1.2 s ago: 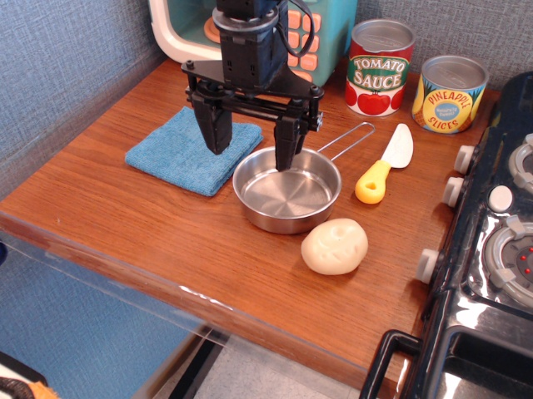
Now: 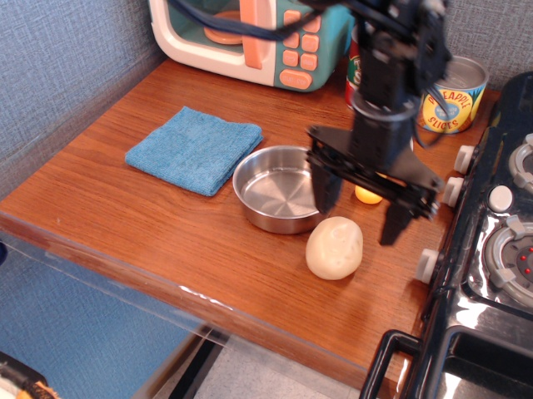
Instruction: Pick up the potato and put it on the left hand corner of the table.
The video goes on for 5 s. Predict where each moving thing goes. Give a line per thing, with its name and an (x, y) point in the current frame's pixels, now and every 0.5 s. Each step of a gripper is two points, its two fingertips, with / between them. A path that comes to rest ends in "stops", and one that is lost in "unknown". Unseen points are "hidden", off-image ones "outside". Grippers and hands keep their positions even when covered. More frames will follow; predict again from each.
beige toy potato: (334, 248) (335, 256) (334, 263) (333, 267) (334, 267) (329, 267) (328, 269) (330, 254) (280, 192) (154, 182) (81, 189)
black robot gripper: (324, 211)/(386, 244) (322, 236)/(381, 270) (307, 247)/(366, 279) (305, 254)/(361, 282) (306, 255)/(361, 282) (296, 259)/(357, 291) (295, 266)/(355, 297) (297, 253)/(357, 283) (246, 194)/(314, 217) (122, 193)/(189, 201) (49, 195)/(114, 194)

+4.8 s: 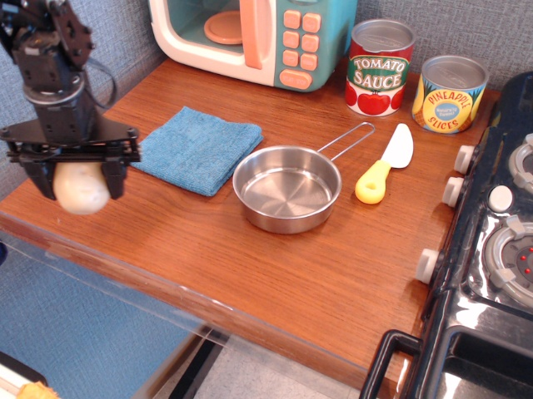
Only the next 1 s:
beige toy potato: (82, 183) (80, 198) (74, 209)
black robot gripper: (52, 198)/(116, 198) (44, 190)/(112, 188) (62, 175)/(127, 177)

